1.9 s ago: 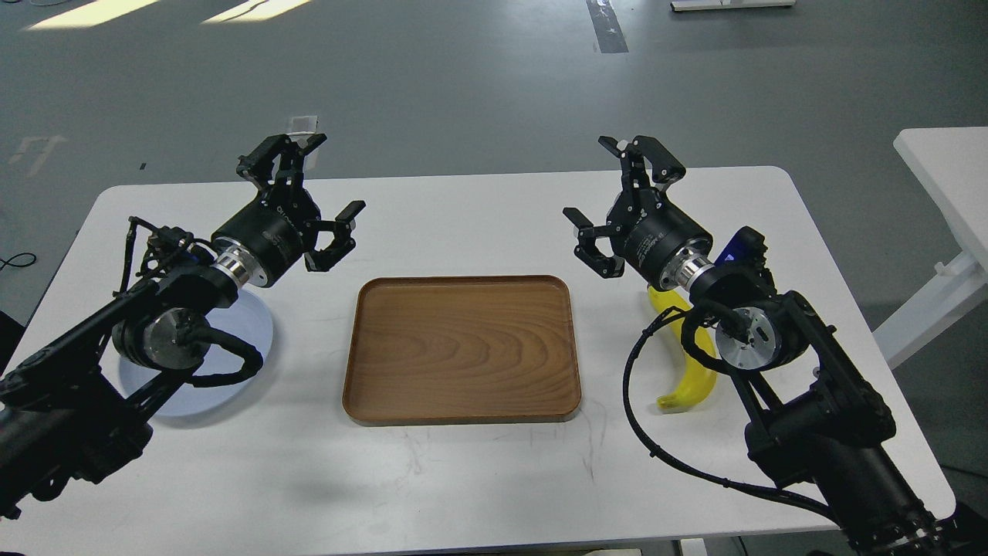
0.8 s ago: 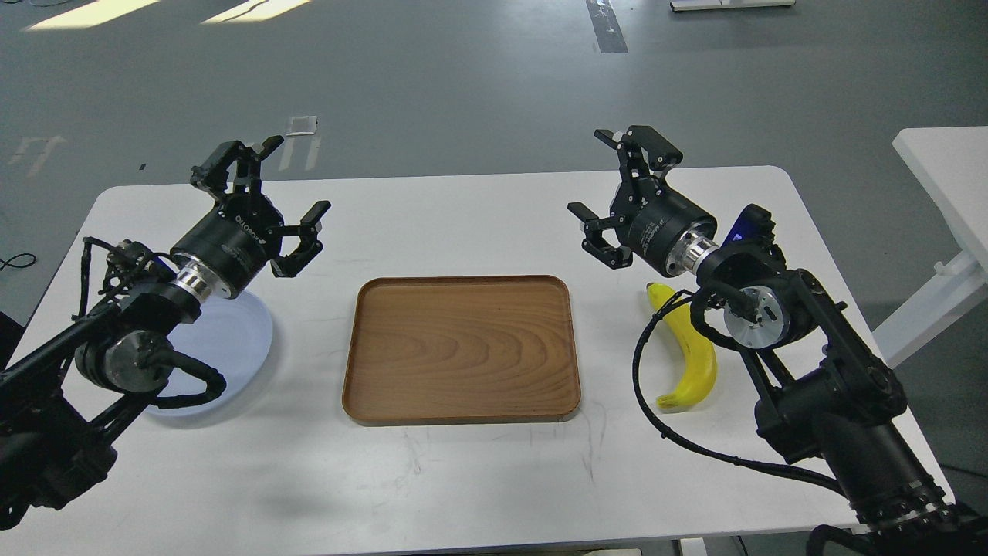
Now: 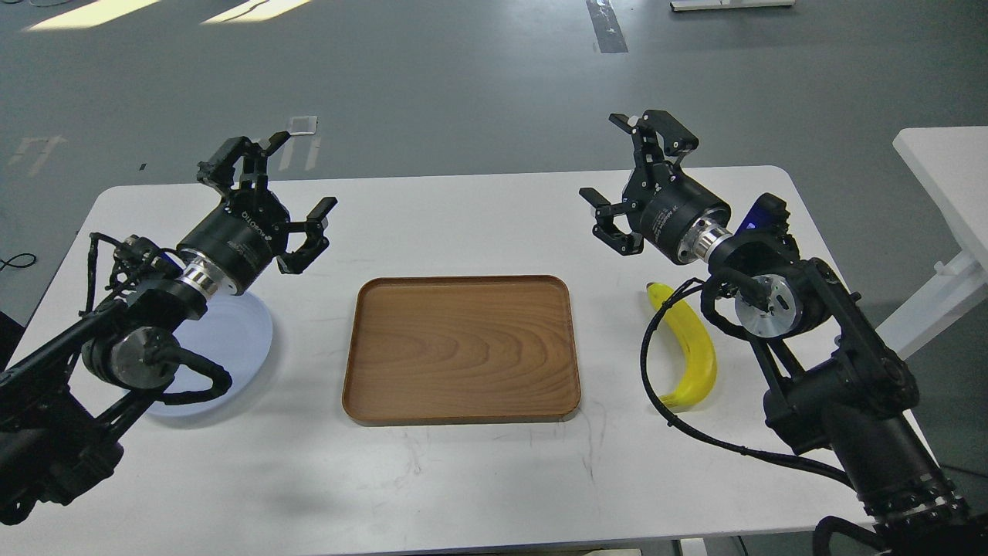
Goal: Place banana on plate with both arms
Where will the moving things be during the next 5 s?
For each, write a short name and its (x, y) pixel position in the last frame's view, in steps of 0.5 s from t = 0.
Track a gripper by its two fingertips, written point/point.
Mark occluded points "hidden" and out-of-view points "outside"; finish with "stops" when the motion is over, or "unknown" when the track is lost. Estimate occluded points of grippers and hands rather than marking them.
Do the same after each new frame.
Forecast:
light blue plate: (196, 351) (196, 351) (196, 351) (196, 351) (196, 351) (196, 351) (196, 351) (196, 351) (276, 333) (357, 314) (445, 321)
robot's left gripper: (278, 129)/(326, 189) (276, 131)/(323, 191) (264, 130)/(250, 171) (181, 235)/(127, 242) (153, 311)/(95, 316) (157, 330)/(100, 333) (152, 334)/(95, 340) (129, 341)/(128, 341) (122, 334)/(122, 334) (214, 257)/(214, 257) (415, 277)/(415, 277)
robot's right gripper: (614, 118)/(584, 186) (603, 120)/(572, 188) (607, 127)/(575, 194) (607, 132)/(574, 198) (611, 135)/(577, 200) (612, 135)/(578, 201) (610, 136)/(576, 202) (610, 136)/(576, 202) (610, 138)/(576, 204) (618, 131)/(582, 197) (634, 121)/(594, 186)

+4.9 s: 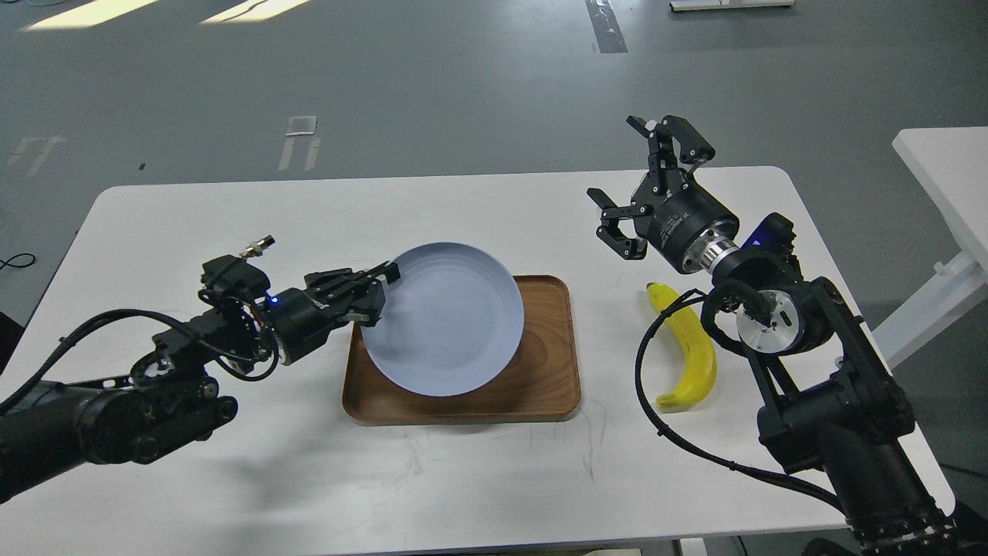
light blue plate: (442, 318) (461, 336) (474, 346) stops
yellow banana: (690, 346) (690, 346) (690, 346) (690, 346) (690, 346) (690, 346) (685, 336) (620, 297) (528, 304) (492, 326) (488, 341)
robot's left gripper: (401, 269)/(401, 269) (417, 296)/(417, 296) (444, 269)/(403, 264) (370, 72)/(374, 130) (368, 92)/(388, 158) (343, 104)/(364, 168) (342, 117)/(362, 181) (344, 120)/(363, 183) (347, 113)/(367, 177) (342, 109)/(363, 174) (338, 110)/(359, 174)
robot's right gripper: (633, 120)/(594, 186) (638, 121)/(598, 186) (639, 121)/(600, 186) (672, 190)/(702, 233) (693, 292)/(750, 287) (688, 337)/(710, 335) (701, 348)/(701, 348) (639, 275)/(639, 275) (525, 304)/(525, 304) (504, 322)/(505, 321) (473, 348)/(525, 321)

